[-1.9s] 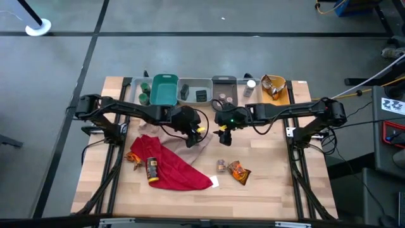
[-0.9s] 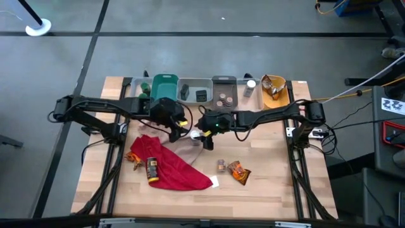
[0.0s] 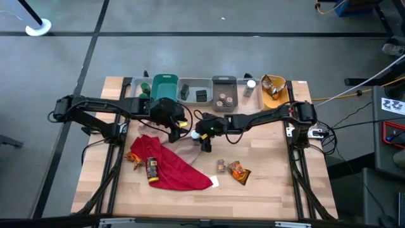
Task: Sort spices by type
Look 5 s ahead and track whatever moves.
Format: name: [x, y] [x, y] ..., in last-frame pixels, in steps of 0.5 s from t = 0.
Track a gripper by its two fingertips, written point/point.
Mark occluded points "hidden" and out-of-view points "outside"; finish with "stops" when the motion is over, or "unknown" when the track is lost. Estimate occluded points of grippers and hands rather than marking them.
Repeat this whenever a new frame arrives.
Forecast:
white-capped spice jar: [196, 138] [213, 122] hidden hidden hidden hidden [246, 101] stops
robot's left gripper: [187, 121]/[189, 131] [187, 121]/[188, 131] [187, 120]/[188, 130] [187, 120]/[188, 130] [187, 120]/[188, 130] [187, 120]/[188, 130] [187, 120]/[188, 130] [164, 131]/[168, 139] [142, 158]/[151, 162] [142, 176]/[152, 179] [149, 177]/[160, 178]
robot's right gripper: [194, 139]/[194, 131] [210, 122]/[211, 115] [239, 96]/[243, 90] [246, 92]/[252, 87] [244, 97]/[250, 92] [244, 100]/[250, 95] [247, 104]/[253, 98] [255, 104]/[261, 98] stops

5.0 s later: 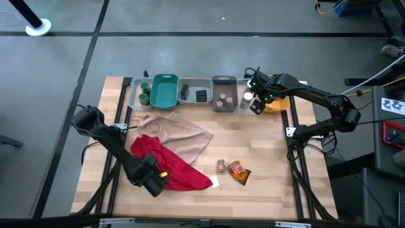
robot's left gripper: [149, 177]/[160, 178] [152, 175]/[160, 177] [152, 176]/[159, 178] [155, 165]/[160, 166] [159, 178]/[162, 180] [152, 184]/[156, 187] [150, 186]/[155, 189] [151, 197]/[160, 201] [152, 201]/[161, 204] [148, 205]/[156, 208] [151, 193]/[159, 197]
robot's right gripper: [258, 105]/[264, 98] [258, 104]/[264, 97] [255, 106]/[261, 99] [238, 112]/[241, 104] [232, 122]/[234, 113] stops

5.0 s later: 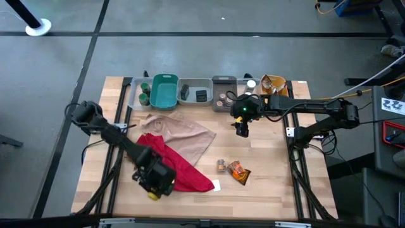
yellow-capped dark spice jar: [156, 188] [177, 166] [185, 146] [193, 143] [201, 139] [203, 140] [205, 140] [204, 142] [204, 145] [205, 143] [205, 141]
robot's left gripper: [151, 193]/[159, 197] [173, 170]/[180, 173] [181, 154]/[189, 153] [196, 147]/[203, 144] [198, 147]/[205, 144] [201, 149]/[208, 145] [205, 147]/[211, 143] [204, 150]/[210, 146] stops
robot's right gripper: [232, 125]/[233, 115] [223, 130]/[223, 120] [216, 136]/[214, 125] [213, 142]/[212, 131] [210, 143]/[209, 132] [210, 142]/[210, 131] [210, 142]/[210, 132] [207, 143]/[206, 133] [206, 145]/[204, 136] [206, 140]/[205, 131] [206, 139]/[205, 131]

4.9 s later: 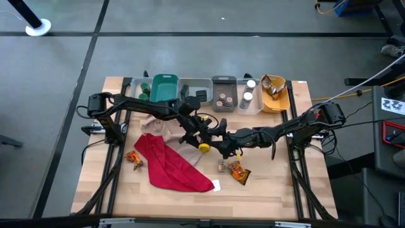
yellow-capped dark spice jar: [205, 142] [205, 139] [210, 135] [212, 133] [210, 132] [206, 132] [207, 132] [208, 131] stops
robot's left gripper: [204, 151]/[210, 147] [205, 147]/[212, 144] [204, 140]/[210, 136] [205, 130]/[209, 128] [200, 120]/[200, 128] [189, 139]/[190, 147] [199, 129]/[199, 140] [201, 125]/[202, 136] [200, 120]/[202, 130] [209, 121]/[211, 132] [212, 123]/[213, 132]
robot's right gripper: [206, 139]/[205, 131] [207, 139]/[206, 131] [211, 136]/[211, 128] [214, 135]/[213, 127] [207, 133]/[209, 125] [203, 137]/[204, 128] stops

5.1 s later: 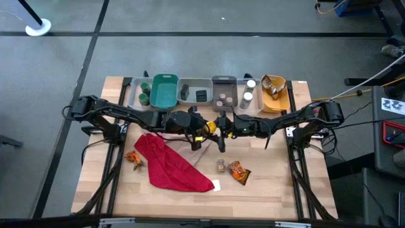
yellow-capped dark spice jar: [211, 130] [198, 114] [185, 97] [171, 81] [171, 85] [171, 88] [170, 92] [172, 95] [172, 95] [171, 91] [172, 86]
robot's left gripper: [212, 123]/[213, 132] [201, 106]/[204, 114] [179, 84]/[185, 90] [169, 75]/[175, 79] [167, 81]/[173, 83] [169, 84]/[176, 87] [169, 87]/[175, 90] [171, 91]/[178, 95] [172, 92]/[178, 95] [171, 84]/[177, 87] [168, 75]/[175, 76]
robot's right gripper: [203, 136]/[204, 127] [204, 135]/[205, 123] [214, 132]/[215, 119] [223, 125]/[226, 113] [223, 124]/[226, 112] [223, 124]/[226, 112] [223, 125]/[226, 112] [223, 125]/[226, 112] [224, 125]/[226, 112] [223, 125]/[226, 113] [218, 127]/[221, 115]

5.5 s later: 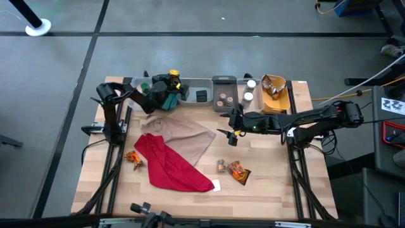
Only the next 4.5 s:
robot's left gripper: [172, 73]/[179, 75] [172, 76]/[179, 78] [173, 76]/[180, 78] [173, 75]/[181, 77] [175, 71]/[184, 75] [171, 68]/[181, 72] [170, 103]/[176, 111] [155, 149]/[158, 156] [137, 159]/[143, 164] [132, 163]/[138, 168]
robot's right gripper: [217, 128]/[220, 116] [217, 128]/[220, 116] [217, 128]/[220, 116] [217, 128]/[220, 116] [217, 128]/[220, 116] [217, 132]/[219, 119] [221, 138]/[221, 126] [222, 142]/[222, 130] stops

